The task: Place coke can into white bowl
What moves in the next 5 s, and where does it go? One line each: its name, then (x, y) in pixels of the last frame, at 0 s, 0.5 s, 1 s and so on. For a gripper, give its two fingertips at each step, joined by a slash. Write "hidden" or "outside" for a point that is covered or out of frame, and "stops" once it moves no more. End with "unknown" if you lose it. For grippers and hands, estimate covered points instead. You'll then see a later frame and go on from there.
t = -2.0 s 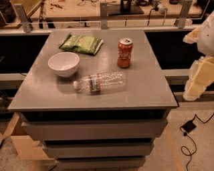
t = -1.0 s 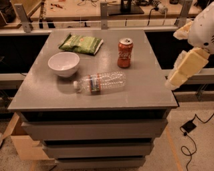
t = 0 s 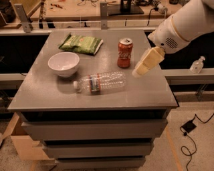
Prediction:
robot gripper with yellow fingers: (135, 74)/(149, 37) (134, 70)/(150, 36) (133, 66)/(152, 36) (128, 62)/(147, 34) (123, 60)/(142, 34) (119, 59)/(139, 35) (117, 59)/(136, 36) (117, 57)/(134, 37) (117, 55)/(130, 40) (120, 51)/(127, 44) (118, 50)/(126, 43)

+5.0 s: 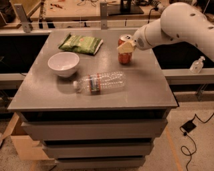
red coke can: (125, 49) (121, 43) (120, 35) (119, 34) (108, 34) (97, 35) (89, 39) (81, 38) (71, 36) (62, 36) (56, 37)
robot gripper with yellow fingers: (118, 50)/(126, 43) (115, 44)/(122, 38) (113, 38)/(121, 31) (112, 38)/(120, 31) (102, 38)/(109, 31) (92, 40)/(98, 32) (84, 44)/(91, 35) (75, 43)/(81, 35) (65, 41)/(71, 33) (57, 41)/(63, 33) (50, 42)/(57, 34)

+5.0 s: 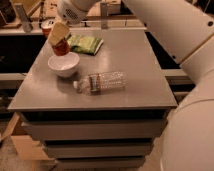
red coke can: (56, 37) (56, 43) (57, 47) (58, 50) (59, 52) (59, 53) (59, 53) (63, 57) stops
robot gripper with yellow fingers: (50, 42)/(57, 34) (50, 47)/(57, 39) (52, 50)/(58, 43) (54, 53)/(60, 45) (54, 55)/(61, 47) (55, 56)/(61, 48) (54, 56)/(61, 48) (52, 61)/(63, 40) (60, 62)/(72, 35) (72, 60)/(84, 32) (84, 59)/(95, 28)

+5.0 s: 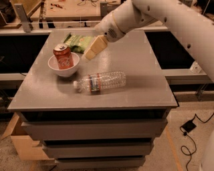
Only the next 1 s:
robot gripper with yellow fingers: (84, 59)/(95, 28) (102, 57)/(114, 28) (107, 56)/(121, 27)

